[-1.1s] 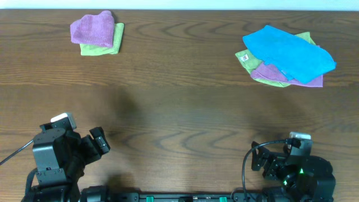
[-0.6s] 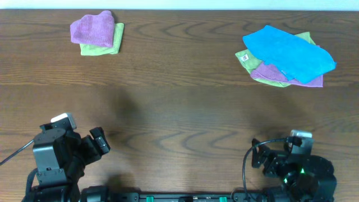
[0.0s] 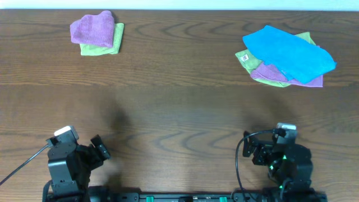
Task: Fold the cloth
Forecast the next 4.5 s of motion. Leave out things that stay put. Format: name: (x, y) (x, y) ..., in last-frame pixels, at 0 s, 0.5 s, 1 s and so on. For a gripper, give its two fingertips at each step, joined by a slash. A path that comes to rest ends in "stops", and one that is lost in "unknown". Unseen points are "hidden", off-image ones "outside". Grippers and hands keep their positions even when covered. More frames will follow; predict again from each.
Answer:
robot's left gripper: (70, 150)/(98, 137) (68, 144)/(95, 130) (76, 153)/(101, 141) (74, 151)/(99, 138) (78, 149)/(104, 138) stops
robot's right gripper: (246, 133)/(272, 136) (242, 140)/(267, 143) (242, 138)/(267, 141) (244, 135)/(269, 138) stops

